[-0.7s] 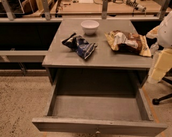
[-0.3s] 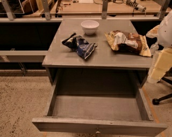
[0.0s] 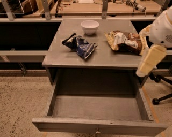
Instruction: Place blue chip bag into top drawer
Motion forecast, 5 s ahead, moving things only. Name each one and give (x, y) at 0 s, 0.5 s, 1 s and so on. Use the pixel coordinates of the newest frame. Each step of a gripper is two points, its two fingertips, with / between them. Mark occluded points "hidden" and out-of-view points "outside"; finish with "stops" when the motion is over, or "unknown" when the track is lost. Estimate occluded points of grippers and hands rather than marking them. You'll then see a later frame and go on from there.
blue chip bag: (80, 46) (80, 46) (80, 46) (80, 46) (80, 46) (79, 47) (79, 48) (85, 49) (90, 53) (92, 58) (92, 62)
robot gripper with yellow fingers: (139, 74)/(140, 34) (113, 61)/(118, 34) (96, 55)/(104, 34) (84, 54)/(93, 34) (71, 53)/(83, 35) (72, 50)/(80, 39) (74, 46)/(77, 43) (81, 46)/(83, 43) (85, 50)/(87, 47) (87, 55)/(89, 51) (86, 58)/(88, 54)

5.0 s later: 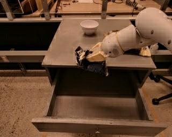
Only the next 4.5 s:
blue chip bag: (92, 62) (95, 72) (97, 83) (99, 94) (100, 105) (100, 109) (99, 110) stops
robot gripper with yellow fingers: (86, 58)/(88, 54) (90, 67)/(92, 63) (92, 78)/(94, 74) (93, 89)/(95, 85) (95, 100)/(96, 97) (94, 108)/(97, 86) (92, 101)/(95, 78) (91, 87)/(92, 72) (89, 73)/(90, 69) (89, 82)/(90, 62)

